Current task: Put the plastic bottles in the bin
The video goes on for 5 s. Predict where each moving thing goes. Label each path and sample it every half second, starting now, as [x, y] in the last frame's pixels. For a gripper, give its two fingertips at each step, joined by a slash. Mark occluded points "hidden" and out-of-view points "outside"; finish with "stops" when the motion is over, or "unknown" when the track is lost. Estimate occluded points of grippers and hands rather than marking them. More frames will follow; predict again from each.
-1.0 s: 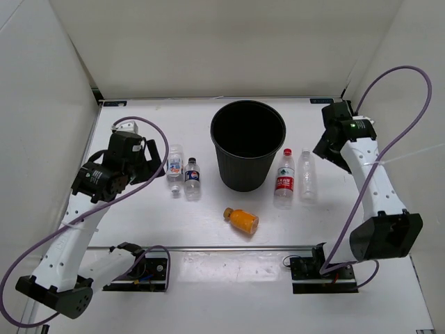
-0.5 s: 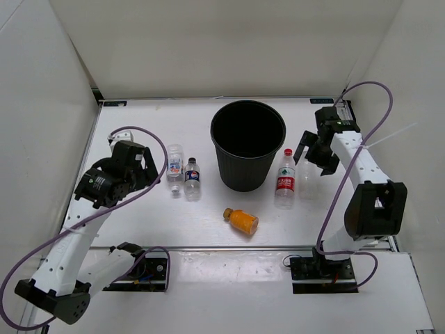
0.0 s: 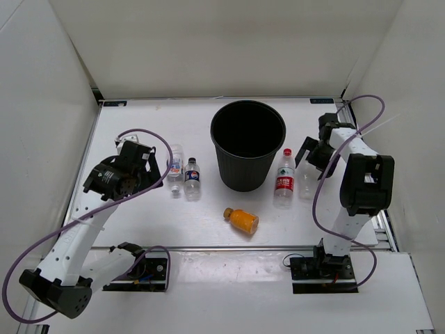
clear unlabelled bottle: [307, 176] [315, 170] [299, 86] [236, 141] [247, 152] [248, 153] [248, 153] hidden [248, 153] stops
clear bottle with blue-white label: [175, 169] [175, 169] [175, 169] [175, 169] [175, 169] [175, 155] [202, 80] [259, 142] [258, 148] stops
red-label water bottle: [285, 179] [285, 179] [285, 179] [285, 179] [285, 179] [285, 179] [285, 179] [285, 179] [286, 178] [299, 162] [289, 74]
robot's left gripper: [128, 188]/[156, 181] [132, 189]/[158, 181] [141, 196]/[164, 185] [150, 179]/[172, 167] [162, 169]/[183, 162] [161, 163]/[177, 157] [200, 76]/[219, 71] [230, 109]/[257, 112] [160, 143]/[186, 137] [158, 169]/[182, 162] [173, 177]/[195, 172]
robot's right gripper: [297, 168]/[318, 179] [314, 173]/[324, 181] [287, 80]/[299, 87] [245, 113]/[270, 119] [261, 120]/[286, 124] [269, 124]/[295, 129] [285, 125]/[308, 137] [293, 146]/[314, 160] [282, 180]/[302, 192] [292, 169]/[303, 177] [269, 83]/[291, 92]

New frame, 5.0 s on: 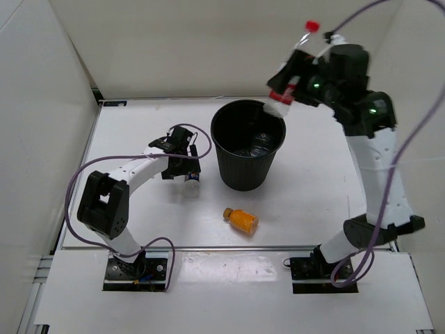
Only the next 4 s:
red-label water bottle: [291, 71] [250, 125] [249, 138] stops
small Pepsi bottle: [192, 177] [190, 173] [193, 136] [238, 115] [258, 142] [268, 136] stops
orange juice bottle: [241, 220] [241, 220] [241, 220] [241, 220] [241, 220] [241, 220] [243, 213] [244, 133] [227, 136]
robot's left gripper: [173, 177]/[195, 172] [182, 179]/[197, 176] [176, 118]/[191, 111] [231, 109]/[256, 107] [157, 110]/[185, 100] [138, 186]/[164, 178] [133, 191]/[159, 182] [131, 193]/[157, 184] [131, 194]/[156, 185]
robot's right gripper: [268, 84]/[290, 92] [257, 121]/[282, 124] [272, 142]/[298, 148] [281, 146]/[305, 156] [265, 199]/[286, 197] [241, 216]/[257, 201] [243, 227]/[252, 218] [234, 144]/[249, 134] [244, 125]/[270, 120]

